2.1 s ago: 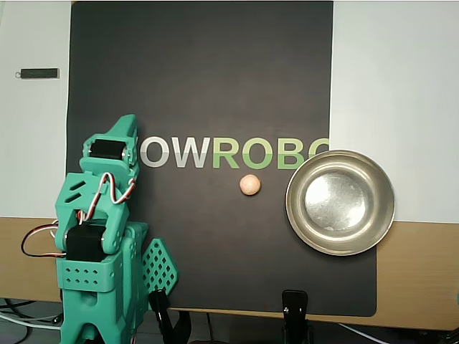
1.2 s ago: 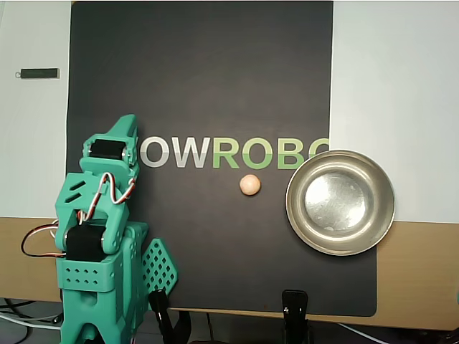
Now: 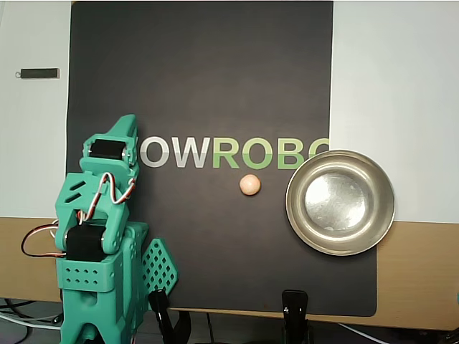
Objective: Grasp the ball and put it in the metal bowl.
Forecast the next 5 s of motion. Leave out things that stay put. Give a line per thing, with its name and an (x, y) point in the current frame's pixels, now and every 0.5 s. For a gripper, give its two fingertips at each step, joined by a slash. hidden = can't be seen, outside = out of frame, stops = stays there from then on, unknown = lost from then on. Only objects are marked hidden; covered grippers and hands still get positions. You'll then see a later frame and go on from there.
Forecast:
teal robot gripper: (133, 119)/(131, 115) (133, 119)/(131, 115) (133, 119)/(131, 116) (133, 120)/(131, 116) (129, 119)/(128, 115) (123, 118)/(123, 114) (116, 118)/(117, 112) (122, 118)/(124, 112) (128, 118)/(129, 113) (128, 117)/(130, 113) (127, 117)/(132, 115)

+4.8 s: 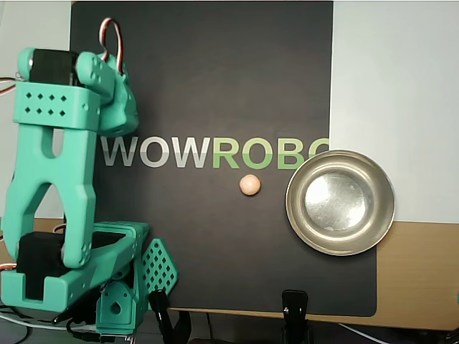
teal robot gripper: (126, 117)/(131, 114) (129, 116)/(134, 116) (135, 116)/(141, 116) (137, 128)/(143, 128) (148, 148)/(154, 149) (169, 158)/(175, 161) (191, 169)/(196, 173) (207, 175)/(212, 179) (222, 181)/(227, 185) (223, 181)/(227, 186) (223, 181)/(231, 190)

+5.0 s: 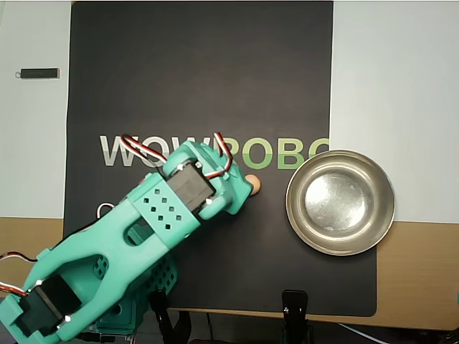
teal robot gripper: (223, 181)/(231, 190) (235, 180)/(250, 195) (237, 180)/(251, 195) (238, 179)/(253, 196) (239, 179)/(253, 196) (240, 181)/(255, 198) (242, 179)/(257, 196) stops

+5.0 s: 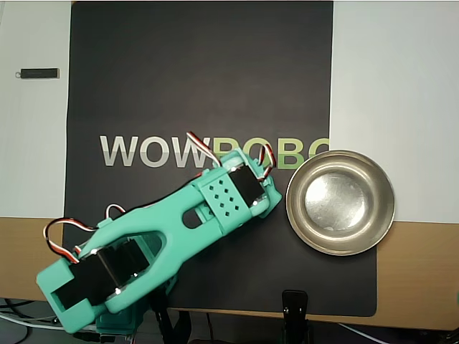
teal robot gripper: (243, 177)/(257, 193) (245, 178)/(258, 194) (247, 180)/(260, 196) (249, 186)/(262, 203) (247, 196)/(258, 214) (252, 200)/(262, 219) (270, 196)/(276, 215) (297, 192)/(298, 212) (325, 195)/(324, 215) (333, 193)/(331, 213) (333, 192)/(331, 212)

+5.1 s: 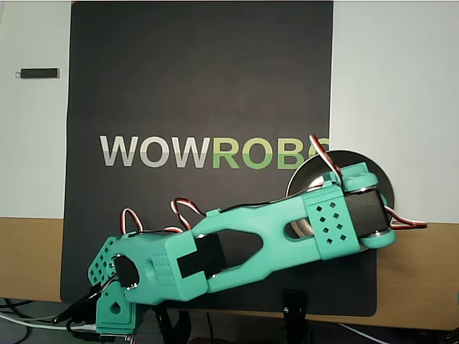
teal robot gripper: (333, 191)/(331, 211) (333, 190)/(331, 210) (333, 190)/(331, 210) (333, 190)/(331, 211) (333, 190)/(331, 218) (333, 190)/(331, 218) (332, 188)/(330, 216) (320, 177)/(319, 205) (268, 155)/(271, 177) (216, 132)/(222, 150) (166, 110)/(175, 123)

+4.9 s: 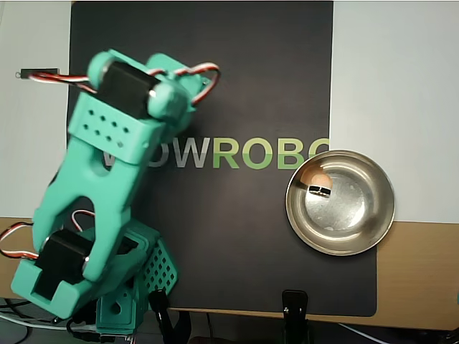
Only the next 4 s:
teal robot gripper: (175, 113)/(184, 128) (129, 99)/(141, 101) (113, 95)/(124, 90) (117, 97)/(124, 91) (121, 100)/(125, 92) (122, 102)/(123, 95) (126, 107)/(125, 102) (132, 118)/(131, 114) (132, 118)/(131, 114)

